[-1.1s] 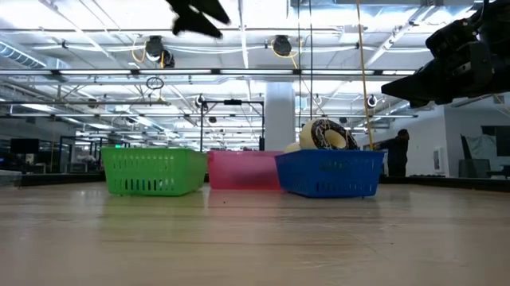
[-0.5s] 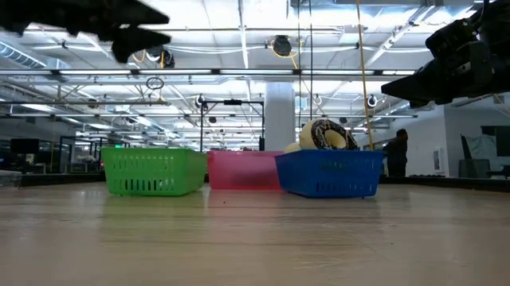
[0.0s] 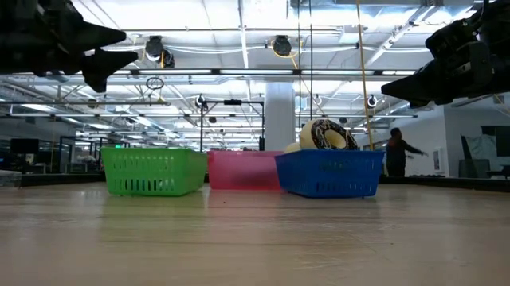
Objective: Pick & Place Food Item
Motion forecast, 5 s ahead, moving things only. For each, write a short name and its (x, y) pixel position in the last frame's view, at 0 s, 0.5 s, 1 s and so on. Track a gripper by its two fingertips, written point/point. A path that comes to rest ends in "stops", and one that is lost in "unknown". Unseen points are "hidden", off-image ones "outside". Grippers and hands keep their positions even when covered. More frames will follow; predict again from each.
robot's left gripper: (137, 53)/(126, 35) (131, 70)/(119, 56) (131, 74)/(121, 61) stops

